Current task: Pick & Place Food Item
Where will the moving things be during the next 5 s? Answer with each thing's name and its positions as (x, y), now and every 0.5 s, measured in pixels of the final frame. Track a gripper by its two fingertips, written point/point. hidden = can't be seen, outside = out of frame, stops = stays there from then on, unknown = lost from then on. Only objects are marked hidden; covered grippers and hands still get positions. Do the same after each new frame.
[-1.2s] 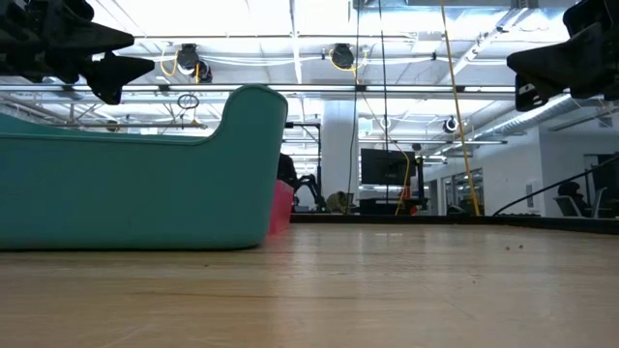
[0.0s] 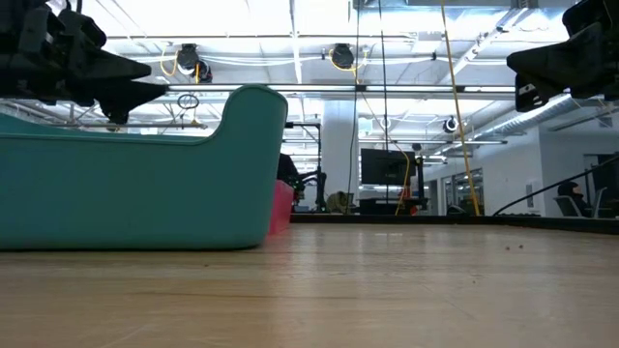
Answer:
robot's left gripper: (167, 89)/(152, 70) (165, 94)/(148, 76) (163, 98)/(145, 81) (158, 96)/(141, 78) stops

